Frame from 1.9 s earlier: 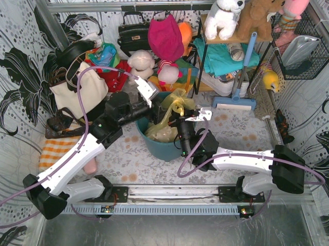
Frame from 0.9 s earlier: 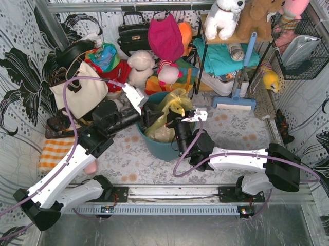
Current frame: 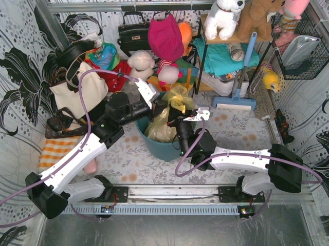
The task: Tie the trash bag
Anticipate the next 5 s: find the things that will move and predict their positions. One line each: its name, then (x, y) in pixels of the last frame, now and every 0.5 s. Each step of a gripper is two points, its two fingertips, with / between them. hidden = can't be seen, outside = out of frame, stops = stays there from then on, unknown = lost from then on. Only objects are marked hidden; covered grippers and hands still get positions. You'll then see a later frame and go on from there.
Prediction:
robot's left gripper: (170, 104)/(170, 104) (164, 114)/(164, 114) (152, 107)/(157, 113) (166, 85)/(174, 91) (170, 90)/(170, 90) (165, 102)/(165, 102) (152, 96)/(161, 101) (168, 99)/(174, 109) (166, 106)/(166, 106) (162, 114)/(162, 114) (161, 126)/(161, 126)
robot's right gripper: (172, 101)/(172, 101) (171, 101)/(171, 101) (171, 99)/(171, 99) (171, 99)/(171, 99) (171, 99)/(171, 99) (172, 98)/(172, 98) (171, 97)/(171, 97) (172, 97)/(172, 97) (172, 97)/(172, 97) (166, 97)/(166, 97) (161, 92)/(161, 92)

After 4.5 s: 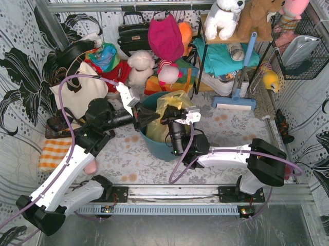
yellow trash bag: (169, 117) (166, 116) (164, 116) stops
robot's left gripper: (162, 115)/(162, 115) (161, 126)/(161, 126) (159, 127)/(161, 133) (138, 103)/(147, 115) (153, 105)/(157, 111) (160, 119)/(160, 119) (159, 123)/(159, 123) (159, 120)/(160, 123) (147, 106)/(153, 116) (140, 81)/(149, 85) (148, 93)/(155, 95)
robot's right gripper: (166, 97)/(166, 97) (161, 92)/(161, 92) (156, 97)/(156, 97) (155, 101)/(155, 101) (155, 101)/(155, 101) (155, 100)/(155, 100) (150, 96)/(150, 96) (151, 97)/(151, 97) (152, 101)/(152, 101) stops

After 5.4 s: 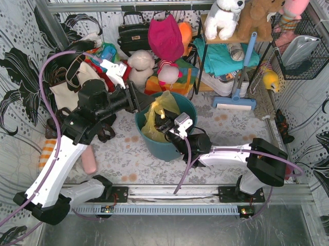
robot's left gripper: (149, 98)/(155, 100) (150, 99)/(152, 100) (150, 99)/(150, 99) (149, 99)/(155, 101) (152, 100)/(162, 104) (143, 99)/(153, 104) (141, 99)/(150, 102) (144, 98)/(153, 101) (150, 97)/(150, 97) (149, 96)/(149, 96) (147, 96)/(147, 96)

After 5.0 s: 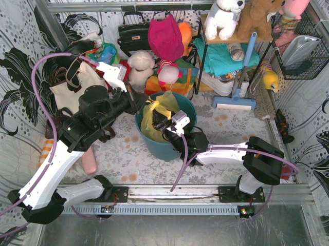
robot's left gripper: (147, 96)/(147, 96) (143, 95)/(148, 96) (146, 99)/(151, 100) (148, 97)/(148, 97) (141, 92)/(141, 92) (130, 90)/(141, 92) (136, 100)/(148, 99) (133, 102)/(142, 100) (139, 106)/(142, 104) (143, 102)/(141, 102) (145, 104)/(144, 102)

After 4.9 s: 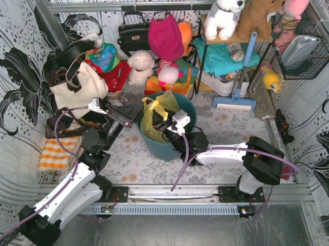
yellow trash bag: (160, 117) (161, 117) (161, 117) (162, 118) (164, 119) (165, 121) (166, 121) (166, 121) (166, 121) (165, 116) (165, 121)
robot's left gripper: (145, 105)/(143, 102) (149, 101)/(147, 99) (147, 97)/(146, 96) (146, 94)/(146, 94) (148, 91)/(148, 91) (151, 90)/(151, 90) (151, 91)/(151, 91) (151, 90)/(151, 90) (151, 91)/(151, 91) (147, 72)/(147, 72) (150, 84)/(150, 84)
robot's right gripper: (148, 100)/(148, 100) (148, 100)/(148, 100) (148, 100)/(148, 100) (149, 100)/(149, 100) (163, 108)/(164, 107) (161, 115)/(166, 110) (162, 112)/(168, 107) (164, 109)/(167, 106) (168, 106)/(168, 106) (173, 96)/(173, 96) (174, 116)/(174, 116)

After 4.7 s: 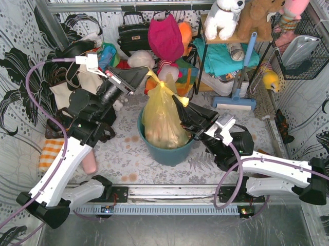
yellow trash bag: (164, 114) (166, 123) (167, 125) (167, 125) (166, 124) (166, 123) (167, 123) (168, 126) stops
robot's left gripper: (146, 67)/(146, 67) (149, 91)/(149, 91) (142, 93)/(142, 93) (145, 93)/(145, 93) (146, 94)/(146, 94) (145, 85)/(145, 85) (141, 93)/(141, 93) (140, 94)/(140, 94) (144, 90)/(144, 90) stops
robot's right gripper: (174, 95)/(174, 95) (174, 125)/(174, 125) (184, 142)/(184, 142) (171, 147)/(177, 133) (169, 126)/(169, 126) (173, 103)/(173, 103) (186, 123)/(186, 123) (181, 135)/(187, 127) (181, 127)/(189, 119) (177, 135)/(182, 130) (183, 133)/(190, 127)

